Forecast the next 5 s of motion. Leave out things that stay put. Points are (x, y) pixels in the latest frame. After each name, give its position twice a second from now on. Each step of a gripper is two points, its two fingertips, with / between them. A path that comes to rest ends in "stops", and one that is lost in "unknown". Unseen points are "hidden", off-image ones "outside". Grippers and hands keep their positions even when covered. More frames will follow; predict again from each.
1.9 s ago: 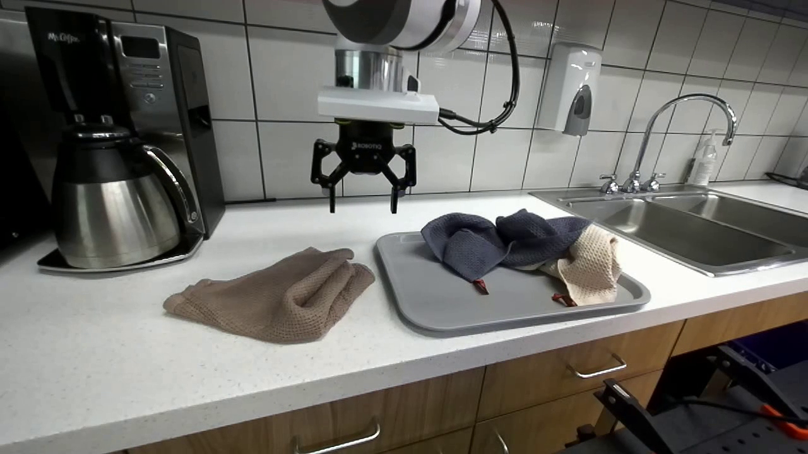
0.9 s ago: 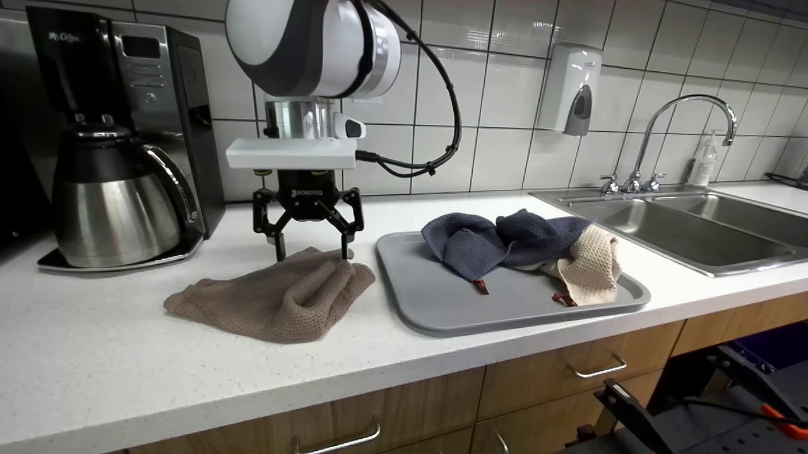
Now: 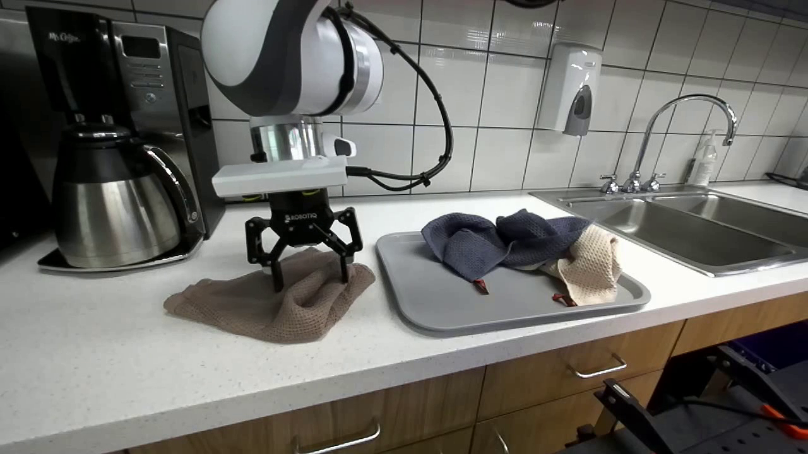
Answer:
brown towel: (279, 296) (279, 296) (283, 297) (286, 295) (281, 284) (276, 262) (280, 243) (296, 229) (328, 214) (359, 210) (413, 189)
gripper: (344, 279)/(283, 288) (348, 291)/(288, 301) (339, 295)/(295, 302) (317, 295)/(308, 296) (301, 277)/(296, 277) (289, 247)/(284, 247) (292, 217)/(288, 217) (307, 193)/(302, 193) (337, 166)/(332, 166) (371, 160)/(367, 160) (413, 144)/(409, 144)

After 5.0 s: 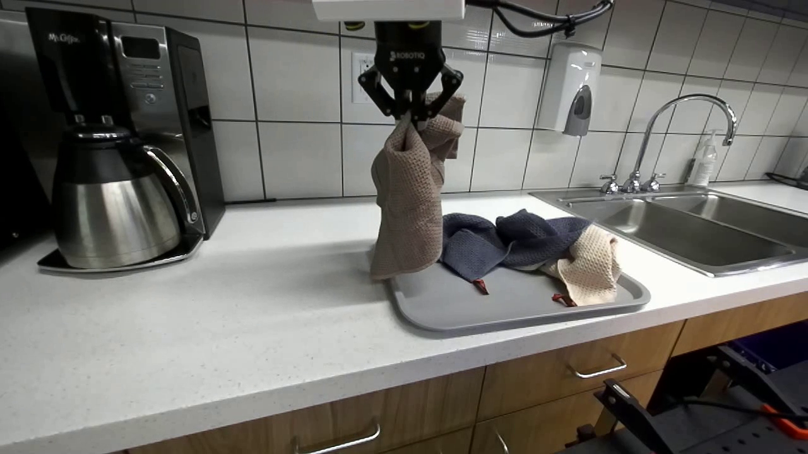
brown towel: (413, 189) (440, 176) (458, 182) (469, 212) (460, 234) (453, 248) (446, 256) (440, 263) (440, 268) stops
gripper: (413, 144)/(409, 144) (444, 133)/(439, 133) (463, 133)/(459, 133) (473, 170)/(469, 169) (464, 194)/(459, 194) (453, 215)/(449, 215) (442, 228)/(438, 228) (431, 228)/(402, 223) (434, 212)/(382, 203) (440, 190)/(384, 181) (459, 201)/(399, 191)

